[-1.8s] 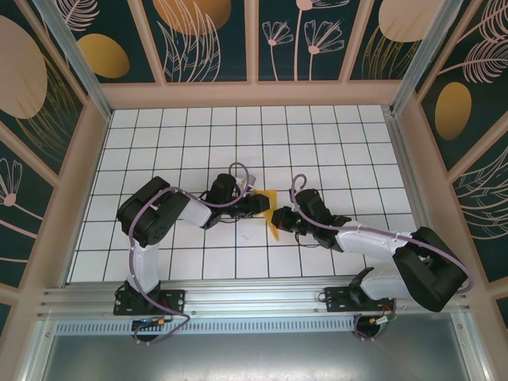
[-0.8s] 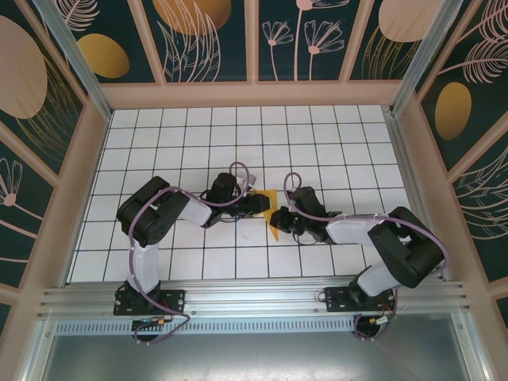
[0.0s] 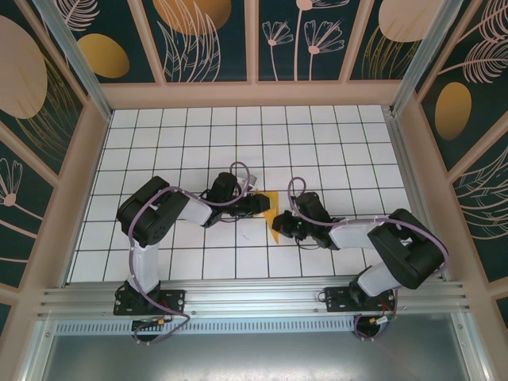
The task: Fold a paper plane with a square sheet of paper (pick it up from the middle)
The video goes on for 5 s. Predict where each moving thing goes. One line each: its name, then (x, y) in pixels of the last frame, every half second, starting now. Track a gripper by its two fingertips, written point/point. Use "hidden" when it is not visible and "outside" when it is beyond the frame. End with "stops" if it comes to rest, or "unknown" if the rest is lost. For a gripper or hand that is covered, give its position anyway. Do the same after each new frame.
robot's left gripper: (267, 209)/(273, 206) (267, 209)/(273, 206) (267, 209)/(273, 207) (267, 209)/(273, 207) (268, 209)/(273, 207) (268, 209)/(273, 207) (268, 208)/(274, 206) (269, 204)/(275, 201) (276, 203)/(281, 200) (277, 206)/(283, 203) (278, 206)/(284, 204)

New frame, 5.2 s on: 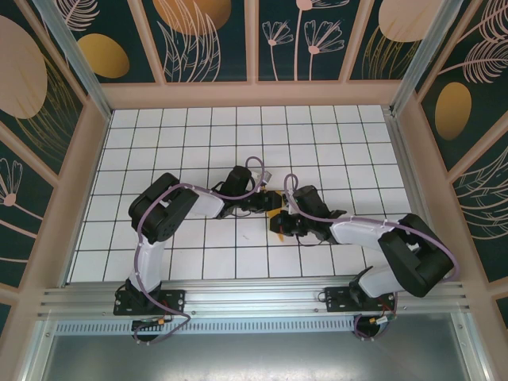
robot's right gripper: (270, 226)/(271, 226) (276, 230)/(277, 231) (278, 230)/(278, 230) (282, 234)/(282, 234) (285, 237)/(286, 237) (288, 234)/(289, 235) (278, 230)/(279, 230) (284, 235)/(285, 235) (287, 237)/(288, 238) (279, 232)/(280, 233) (288, 242)/(289, 242)

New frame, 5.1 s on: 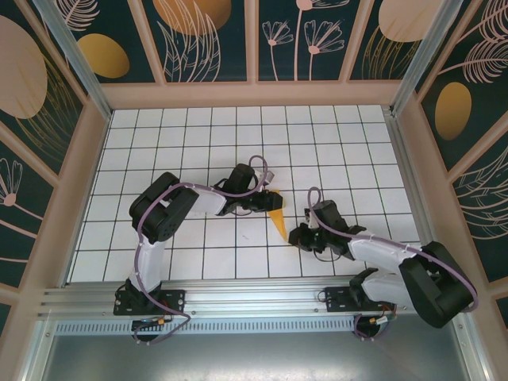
robot's left gripper: (278, 206)/(283, 205) (278, 206)/(283, 205) (278, 205)/(284, 205) (277, 203)/(282, 202) (272, 190)/(279, 190) (264, 178)/(272, 177) (261, 204)/(266, 203) (267, 212)/(272, 210) (271, 215)/(276, 212) stops
robot's right gripper: (289, 240)/(290, 241) (276, 219)/(278, 219) (278, 224)/(279, 225) stops

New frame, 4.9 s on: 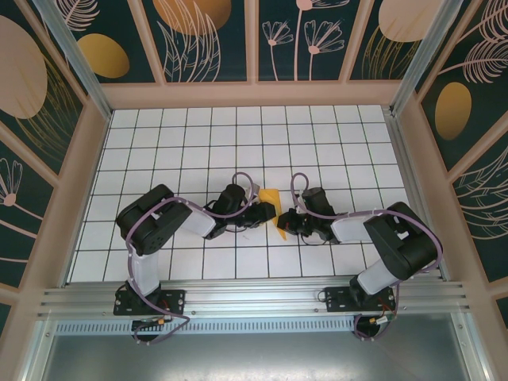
robot's left gripper: (272, 216)/(278, 213) (275, 213)/(282, 209) (274, 214)/(281, 210) (275, 213)/(283, 210) (270, 205)/(279, 202) (264, 198)/(272, 196) (259, 190)/(268, 189) (254, 186)/(263, 185) (245, 175)/(255, 174) (248, 178)/(255, 177) (273, 210)/(279, 208)

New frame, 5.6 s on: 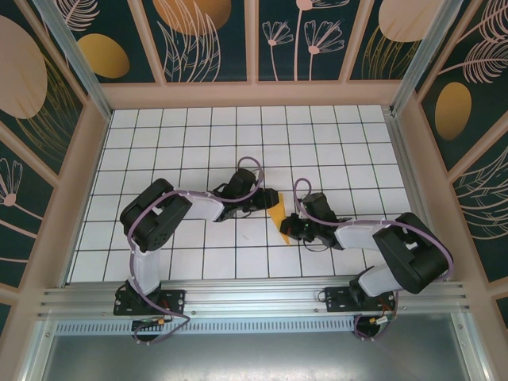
robot's left gripper: (269, 200)/(277, 198) (261, 192)/(269, 189) (249, 178)/(259, 175) (243, 183)/(253, 180) (242, 192)/(251, 189) (258, 206)/(268, 204) (265, 208)/(278, 205) (266, 211)/(277, 208) (265, 216)/(267, 215) stops
robot's right gripper: (281, 229)/(281, 229) (281, 229)/(281, 229) (282, 231)/(282, 231) (282, 231)/(283, 231) (285, 222)/(290, 223) (293, 222)/(299, 224) (295, 222)/(301, 224) (293, 223)/(299, 226) (286, 223)/(292, 226) (278, 222)/(286, 224) (278, 221)/(288, 223)

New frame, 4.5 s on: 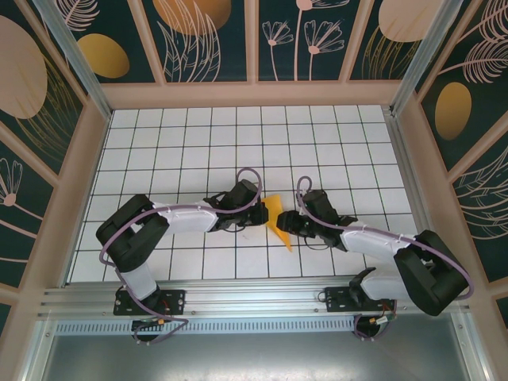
orange folded paper: (276, 219) (275, 221) (274, 220) (273, 221) (270, 220) (269, 221) (269, 223) (268, 225) (268, 225) (268, 221) (267, 209)
robot's left gripper: (266, 216)/(267, 216) (265, 217)/(265, 217) (263, 215)/(263, 215) (262, 216)/(262, 216) (259, 216)/(259, 216) (258, 217)/(258, 217) (258, 219)/(258, 219) (257, 220)/(257, 220) (257, 220)/(257, 220) (258, 219)/(258, 219) (242, 202)/(254, 200)
robot's right gripper: (278, 222)/(286, 224) (278, 221)/(288, 223) (275, 215)/(286, 218) (272, 218)/(284, 220) (273, 213)/(287, 215) (269, 220)/(282, 221) (263, 224)/(276, 224) (263, 231)/(276, 231) (266, 231)/(279, 233) (271, 236)/(277, 236) (271, 216)/(272, 216)

